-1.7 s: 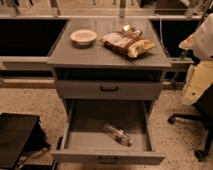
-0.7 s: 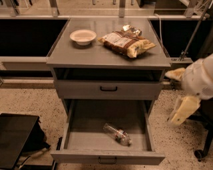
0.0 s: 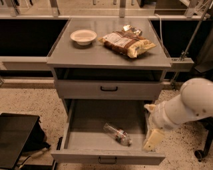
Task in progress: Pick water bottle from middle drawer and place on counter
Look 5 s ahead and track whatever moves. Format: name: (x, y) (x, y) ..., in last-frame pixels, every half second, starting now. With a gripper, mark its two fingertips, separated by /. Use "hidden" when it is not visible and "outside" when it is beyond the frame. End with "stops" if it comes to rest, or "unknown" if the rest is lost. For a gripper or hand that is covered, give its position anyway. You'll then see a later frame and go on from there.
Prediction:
robot gripper: (144, 106)/(145, 150) (136, 119)/(132, 157) (128, 125)/(121, 159) (119, 126)/(112, 156) (116, 123)/(110, 151) (116, 120)/(109, 146) (117, 117)/(108, 142) (117, 116)/(106, 139) (115, 117)/(105, 140) (114, 119)/(104, 141) (113, 120)/(104, 141)

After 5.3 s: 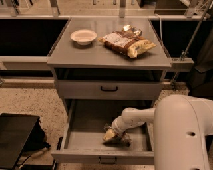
clear plastic water bottle: (118, 134) (117, 136) (117, 136) (117, 133) (118, 126) (119, 118) (120, 116) (122, 116) (128, 118) (130, 111) (129, 100)
robot gripper: (113, 121)/(104, 140) (111, 126)/(105, 136) (111, 126)/(105, 136) (111, 123)/(105, 133) (112, 115)/(106, 124) (113, 106)/(106, 115) (113, 103)/(106, 113) (114, 103)/(108, 113) (119, 105)/(112, 117) (119, 99)/(113, 112) (116, 88)/(111, 103)

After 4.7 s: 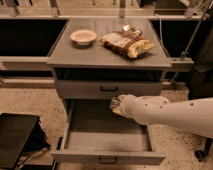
clear plastic water bottle: (130, 109) (129, 95) (129, 76) (127, 68) (120, 53) (107, 44) (87, 53) (76, 58) (81, 53) (89, 45) (94, 47)
robot gripper: (119, 97)/(113, 111) (115, 84)/(110, 99) (115, 64)/(110, 82) (113, 57)/(108, 76) (105, 41)/(101, 61) (91, 31)/(89, 53) (70, 42)/(72, 63) (61, 49)/(62, 67) (66, 45)/(67, 63) (74, 35)/(75, 54) (79, 38)/(80, 56)

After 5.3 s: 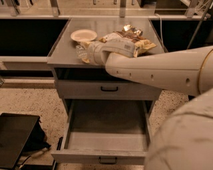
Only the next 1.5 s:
robot gripper: (81, 43)/(82, 60) (82, 41)/(82, 57) (83, 41)/(82, 56) (83, 39)/(82, 56)

